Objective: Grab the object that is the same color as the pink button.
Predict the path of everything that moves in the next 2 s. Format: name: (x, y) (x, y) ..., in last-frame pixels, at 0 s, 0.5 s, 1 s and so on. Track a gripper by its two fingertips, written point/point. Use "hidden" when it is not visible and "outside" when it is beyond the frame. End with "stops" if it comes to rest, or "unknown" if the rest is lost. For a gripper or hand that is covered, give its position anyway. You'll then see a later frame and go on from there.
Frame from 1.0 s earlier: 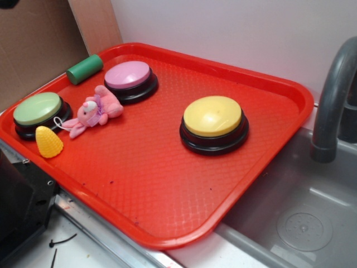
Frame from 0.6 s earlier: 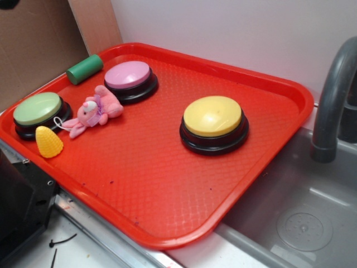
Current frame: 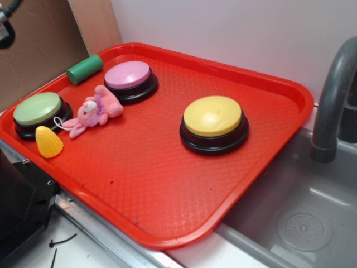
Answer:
pink plush bunny: (94, 112) (94, 112) (94, 112) (92, 115) (82, 96)
robot's right gripper: outside/(12, 41) (40, 62)/(64, 78) (82, 94)/(105, 114) (93, 111)/(108, 125) (83, 92)/(97, 102)

